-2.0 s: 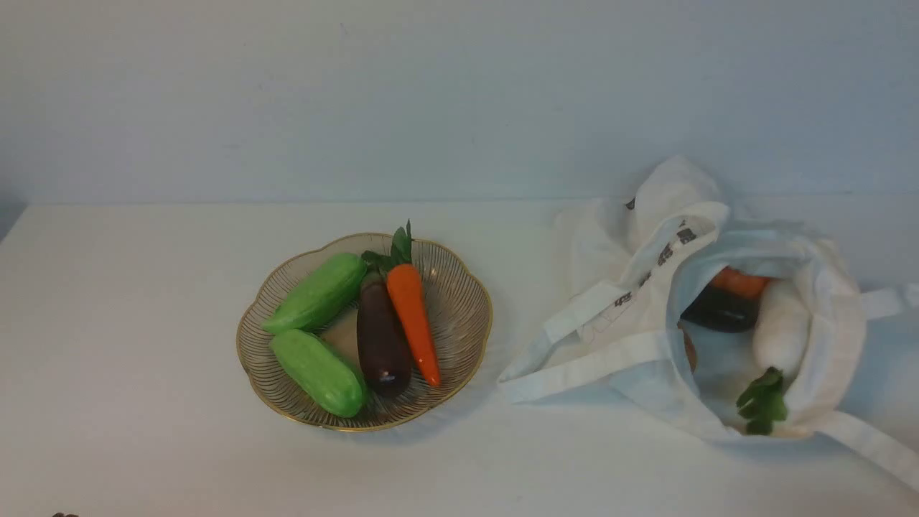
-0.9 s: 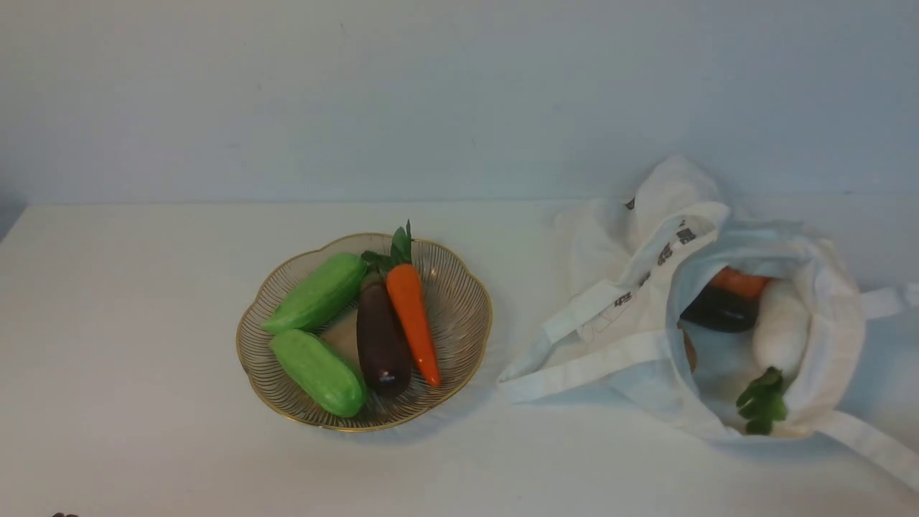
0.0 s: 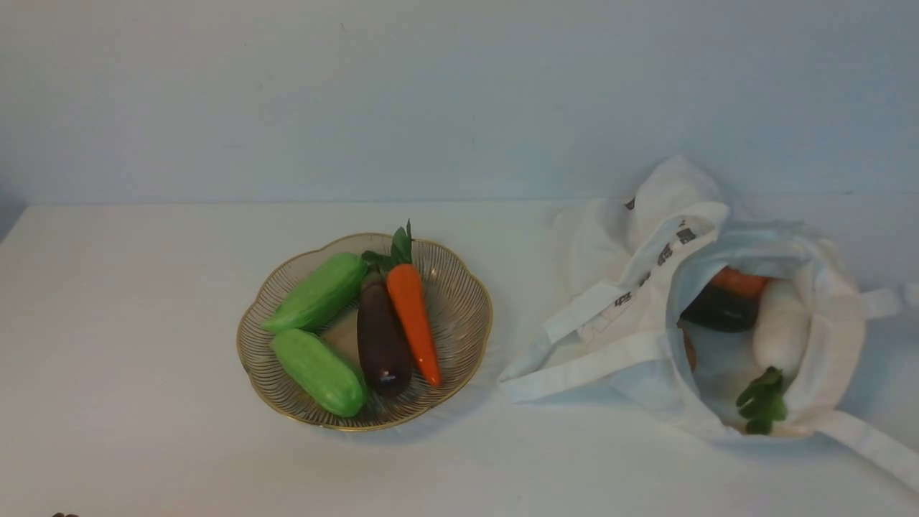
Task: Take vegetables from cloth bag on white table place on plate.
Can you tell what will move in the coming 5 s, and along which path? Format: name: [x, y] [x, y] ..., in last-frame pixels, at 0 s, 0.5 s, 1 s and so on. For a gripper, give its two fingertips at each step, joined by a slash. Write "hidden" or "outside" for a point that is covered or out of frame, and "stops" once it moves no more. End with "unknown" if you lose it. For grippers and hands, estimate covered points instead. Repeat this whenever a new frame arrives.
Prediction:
white radish with green leaves: [775, 349] [775, 349] [775, 349] [772, 346] [768, 343] [797, 345] [780, 343] [650, 279] [480, 265] [444, 293] [449, 314]
robot's right gripper: outside [905, 322]/[905, 322] [797, 328]/[810, 327] [746, 339]/[803, 338] [741, 346]/[796, 349] [783, 338]/[844, 339] [769, 372]/[828, 373] [596, 291]/[636, 275] [436, 275]/[476, 250] [425, 297]/[466, 277] [425, 278]/[468, 255]

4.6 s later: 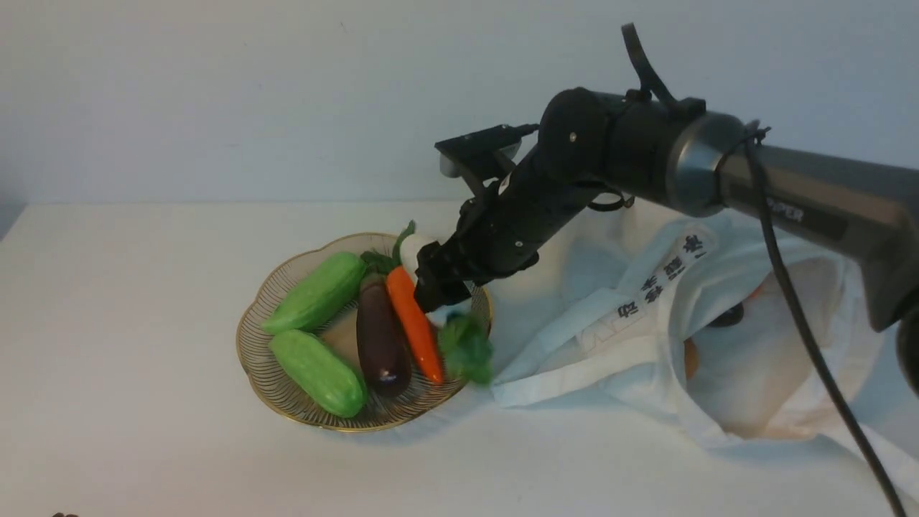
white radish with green leaves: [444, 300] [450, 317] [454, 327] stops
robot's right gripper: [423, 300]/[468, 279] [436, 261]/[470, 243] outside outside outside outside outside outside outside outside outside

